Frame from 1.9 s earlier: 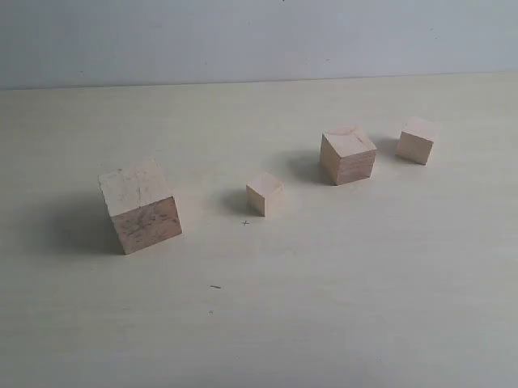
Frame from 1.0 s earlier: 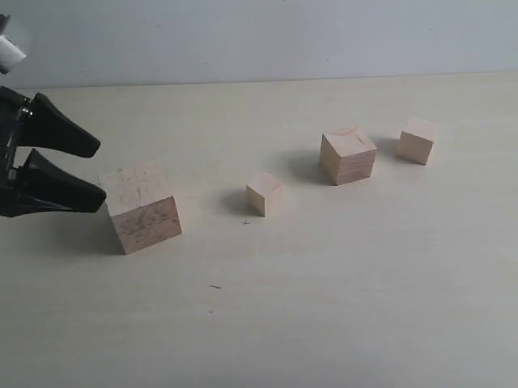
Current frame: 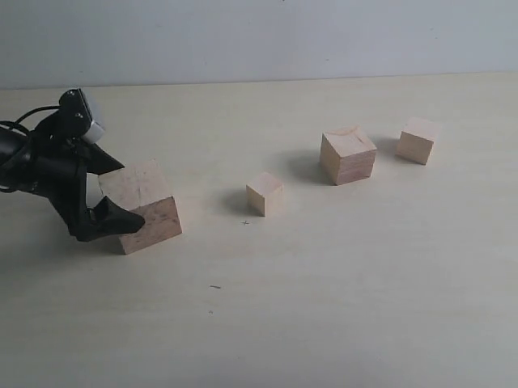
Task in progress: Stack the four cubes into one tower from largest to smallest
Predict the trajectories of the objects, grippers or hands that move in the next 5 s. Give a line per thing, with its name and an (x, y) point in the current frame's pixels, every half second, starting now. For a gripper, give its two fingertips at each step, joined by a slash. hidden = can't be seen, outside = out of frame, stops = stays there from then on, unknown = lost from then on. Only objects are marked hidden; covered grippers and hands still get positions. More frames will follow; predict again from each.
largest wooden cube: (140, 206) (187, 195) (226, 187) (229, 190) (230, 191) (230, 191) (230, 191) (230, 191) (229, 179) stops
smallest wooden cube: (265, 194) (270, 194) (274, 194) stops
left gripper: (145, 221)/(129, 171) (193, 207)/(182, 156) (229, 185)/(220, 131) (218, 130)/(201, 64) outside (188, 194)/(178, 213) (224, 221)/(206, 235) (233, 221)/(216, 234) (244, 192)/(226, 205) (253, 185)/(240, 199) (266, 161)/(256, 175)

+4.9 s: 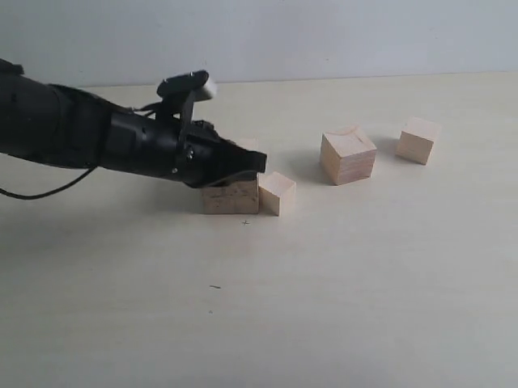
right gripper: outside outside outside outside outside outside outside (444, 152)/(473, 141) (381, 94)/(409, 82) (330, 124)/(366, 113) (326, 127)/(367, 112)

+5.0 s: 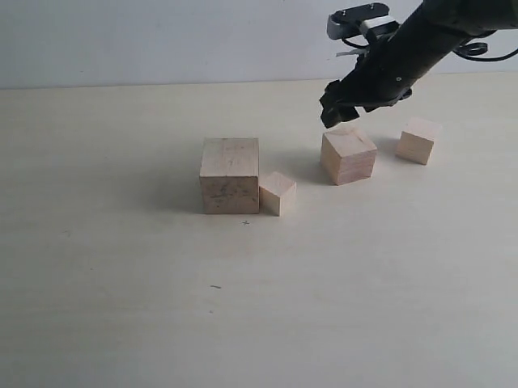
second-largest wooden cube: (348, 155) (355, 156) (363, 156) (361, 153) (352, 149) (350, 148) (350, 148) (350, 148) (348, 142) (279, 121) (215, 111)
right gripper: (326, 127)/(367, 112) (331, 142)/(369, 124) (335, 157)/(371, 136) (336, 148)/(372, 128) (334, 125)/(371, 107) (331, 114)/(369, 98) (323, 119)/(375, 99) (322, 144)/(375, 121) (327, 152)/(373, 130) (273, 132)/(303, 112) (216, 130)/(236, 108)

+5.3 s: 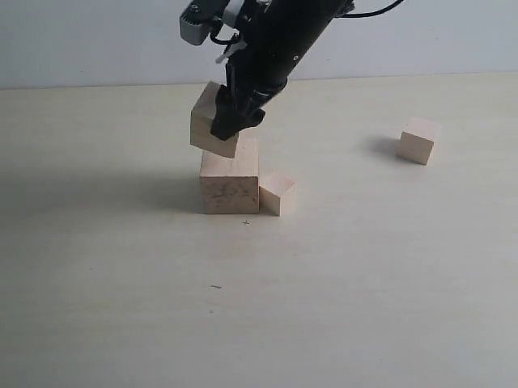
second-largest wooden cube: (219, 120) (229, 103) (219, 117) (223, 130) (226, 137) stops
right gripper: (220, 140)/(237, 119) (210, 109)/(258, 86) (192, 120)/(246, 113) (196, 131)/(249, 128) (198, 138)/(252, 136) (200, 141)/(253, 138) (202, 143)/(254, 141) (202, 145)/(256, 142) (201, 130)/(258, 128) (268, 67)/(326, 63) (379, 35)/(425, 27)

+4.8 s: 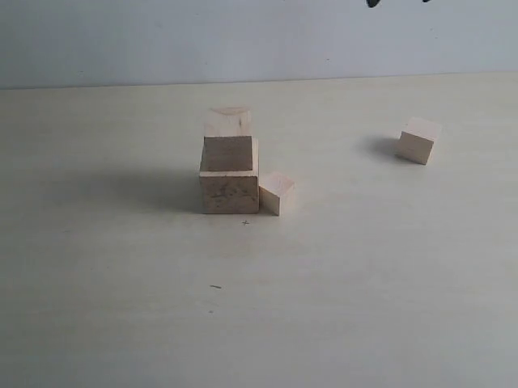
second-smallest wooden cube: (418, 141) (418, 141) (418, 141) (416, 143) (410, 114) (387, 51) (316, 37) (246, 22) (210, 87) (221, 100) (224, 101)
right gripper: (372, 6)/(426, 2) (390, 77)/(423, 64) (403, 125)/(423, 108) (406, 140)/(428, 122) (402, 117)/(431, 105) (375, 47)/(417, 50) (302, 30)/(351, 33) (229, 12)/(284, 17) (184, 89)/(238, 90) (196, 103)/(245, 104) (200, 100)/(247, 107)

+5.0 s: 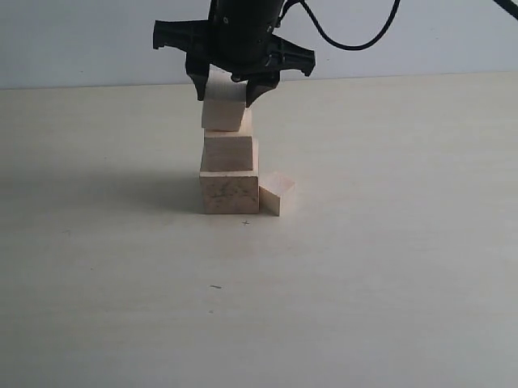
second-smallest wooden cube: (224, 101) (227, 86) (227, 94) (227, 102) (228, 99) (228, 97) (228, 97) (229, 102) (227, 103) (227, 107) (227, 108)
right gripper: (200, 100)/(247, 107) (202, 86)/(250, 92) (202, 94)/(250, 99) (202, 101)/(250, 106) (203, 99)/(251, 104) (204, 98)/(252, 102) (203, 98)/(251, 102) (204, 102)/(252, 105) (203, 103)/(251, 105) (203, 97)/(250, 99) (212, 67)/(256, 67)

